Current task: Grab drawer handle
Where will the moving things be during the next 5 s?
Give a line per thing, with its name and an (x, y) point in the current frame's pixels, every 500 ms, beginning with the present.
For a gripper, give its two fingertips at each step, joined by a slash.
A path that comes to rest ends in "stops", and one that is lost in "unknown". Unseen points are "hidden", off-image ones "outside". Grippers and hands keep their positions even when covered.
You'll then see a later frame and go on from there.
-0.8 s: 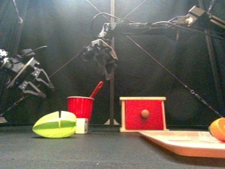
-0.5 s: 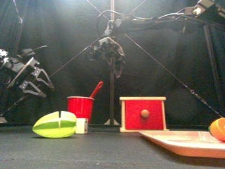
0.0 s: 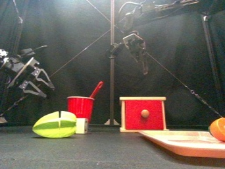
left gripper: (54, 89)/(46, 97) (53, 89)/(45, 97) (53, 90)/(44, 99) (57, 76)/(51, 86) (61, 51)/(60, 62) (62, 39)/(64, 49) (81, 27)/(82, 38) (104, 28)/(102, 39) (123, 52)/(118, 62) (135, 69)/(129, 78) (142, 77)/(136, 86)
right gripper: (145, 72)/(146, 74) (155, 72)/(156, 75) (166, 75)/(168, 78) (170, 76)/(174, 80) (160, 66)/(162, 76) (162, 62)/(163, 74) (165, 62)/(165, 75) (164, 66)/(166, 79) (161, 74)/(165, 86) (161, 78)/(165, 90) (159, 84)/(165, 95)

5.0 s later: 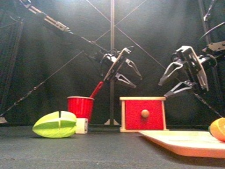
left gripper: (142, 78)/(136, 87) (140, 88)/(133, 95) (140, 96)/(133, 100) (137, 98)/(132, 101) stops
right gripper: (159, 84)/(165, 96) (158, 89)/(164, 99) (156, 94)/(162, 103) (153, 95)/(158, 104) (151, 92)/(157, 102) (161, 86)/(168, 96) (163, 84)/(171, 93) (156, 95)/(166, 102) (151, 102)/(161, 108) (146, 107)/(157, 112) (141, 113)/(154, 116)

